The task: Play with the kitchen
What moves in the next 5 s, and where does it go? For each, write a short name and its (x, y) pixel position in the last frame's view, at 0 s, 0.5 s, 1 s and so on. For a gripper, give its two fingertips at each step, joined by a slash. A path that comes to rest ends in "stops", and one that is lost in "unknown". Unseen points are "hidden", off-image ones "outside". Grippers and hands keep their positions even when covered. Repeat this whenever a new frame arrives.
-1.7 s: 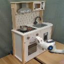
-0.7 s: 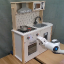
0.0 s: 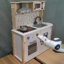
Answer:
white robot gripper: (37, 37)/(40, 42) (38, 37)/(41, 40) (37, 37)/(41, 39) (37, 37)/(41, 39) (37, 38)/(42, 38) (37, 38)/(42, 37) (39, 38)/(43, 36) (40, 38)/(44, 36) (40, 38)/(44, 36) (38, 37)/(42, 35) (37, 36)/(41, 35)

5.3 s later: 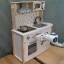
white robot gripper: (36, 35)/(40, 34) (36, 35)/(40, 34) (36, 35)/(39, 34) (36, 35)/(38, 34) (36, 34)/(38, 35) (36, 34)/(38, 35) (37, 34)/(38, 36) (37, 34)/(38, 36) (37, 33)/(37, 36) (36, 33)/(38, 37) (36, 33)/(38, 39)

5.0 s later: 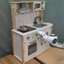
white robot gripper: (36, 33)/(38, 39) (36, 32)/(38, 37) (36, 30)/(38, 35) (36, 27)/(38, 32) (36, 24)/(37, 30) (35, 21)/(37, 27) (34, 19)/(35, 26) (32, 18)/(34, 25) (31, 17)/(32, 24) (29, 18)/(31, 25) (28, 19)/(30, 25)

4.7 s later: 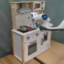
white robot gripper: (29, 18)/(31, 25) (27, 19)/(29, 26) (27, 20)/(29, 27) (28, 21)/(30, 26) (28, 22)/(31, 27) (28, 24)/(31, 28) (28, 25)/(31, 30) (27, 25)/(30, 29) (26, 25)/(29, 29) (25, 26)/(29, 30) (25, 26)/(29, 30)

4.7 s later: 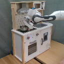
small steel pot: (24, 28) (24, 28) (24, 28) (24, 28) (24, 28) (26, 27) (29, 27) (32, 26) (34, 25) (36, 25) (38, 25)
white robot gripper: (25, 26)/(28, 30) (25, 26)/(29, 30) (25, 27)/(29, 30) (25, 27)/(29, 30) (26, 28)/(28, 30) (28, 27)/(30, 29) (30, 26)/(32, 28) (33, 25)/(35, 26) (35, 24)/(37, 26) (37, 24)/(39, 26) (39, 24)/(41, 25)

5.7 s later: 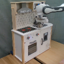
small steel pot: (40, 25) (41, 25) (42, 24) (43, 24) (43, 24) (43, 24) (42, 24) (41, 25) (40, 25) (40, 26) (40, 26)
white robot gripper: (41, 24)/(43, 25) (42, 24)/(44, 25) (43, 24)/(45, 25) (44, 23)/(46, 25) (44, 23)/(46, 25) (44, 23)/(46, 25) (43, 24)/(45, 25) (42, 24)/(44, 26) (41, 25)/(43, 26) (40, 25)/(43, 26) (39, 24)/(43, 27)

